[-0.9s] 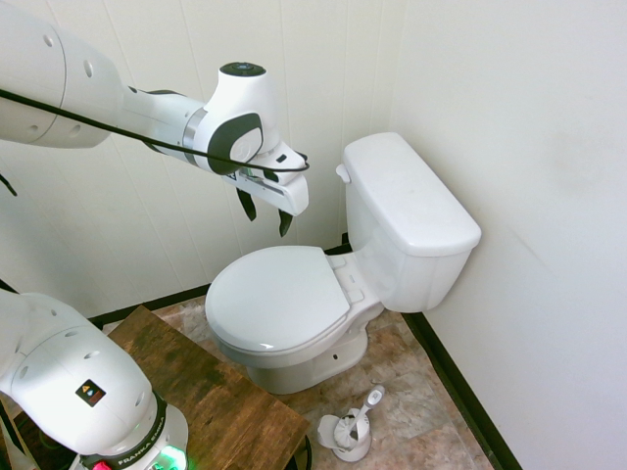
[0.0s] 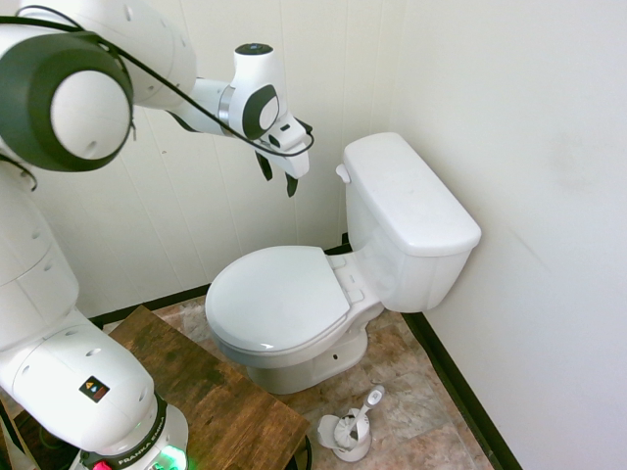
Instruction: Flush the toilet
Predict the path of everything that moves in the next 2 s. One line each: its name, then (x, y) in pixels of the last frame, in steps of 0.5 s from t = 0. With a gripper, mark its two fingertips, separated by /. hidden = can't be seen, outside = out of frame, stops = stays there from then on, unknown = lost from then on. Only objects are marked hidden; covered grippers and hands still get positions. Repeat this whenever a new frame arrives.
robot gripper: (268, 180)/(290, 197) (297, 161)/(316, 177) (317, 155)/(334, 170) (326, 159)/(336, 168) (334, 163)/(337, 165)

